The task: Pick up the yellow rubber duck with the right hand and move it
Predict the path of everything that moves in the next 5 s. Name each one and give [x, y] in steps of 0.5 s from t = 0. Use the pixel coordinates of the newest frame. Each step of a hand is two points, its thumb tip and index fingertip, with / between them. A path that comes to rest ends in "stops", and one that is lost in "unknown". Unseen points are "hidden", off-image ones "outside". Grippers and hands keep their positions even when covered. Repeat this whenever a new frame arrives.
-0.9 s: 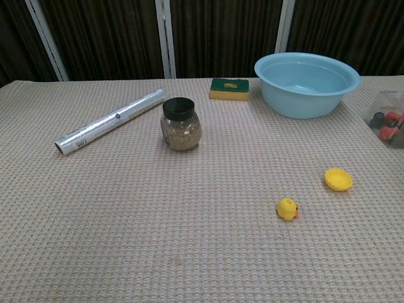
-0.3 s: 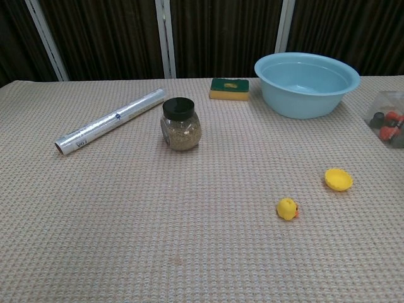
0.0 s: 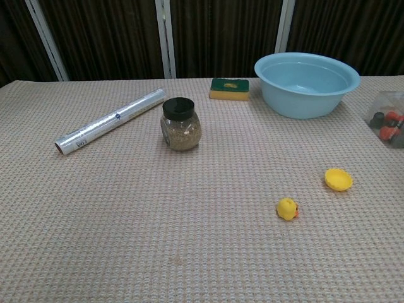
right robot hand: outside outside outside [369, 171]/[350, 140] [323, 194]/[309, 166] [301, 228]/[288, 199] [278, 225]/[265, 196] [280, 218]/[267, 192] [283, 217]/[271, 193] [285, 218]/[276, 201] [292, 217]/[278, 193]

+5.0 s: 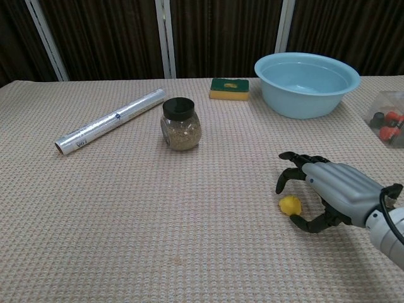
yellow rubber duck: [290, 206] [291, 206] [289, 203] [299, 171] [319, 163] [331, 167] [326, 175] [328, 175] [338, 175] [342, 176] [340, 178]
right robot hand: [292, 217]/[278, 193] [299, 217]/[285, 192] [298, 213]/[286, 192] [308, 180]/[297, 161] [328, 173]/[317, 153] [341, 177]/[330, 158] [335, 184]/[324, 165] [337, 184]/[326, 165] [347, 184]/[335, 165] [351, 185]/[339, 166] [351, 185]/[338, 167]

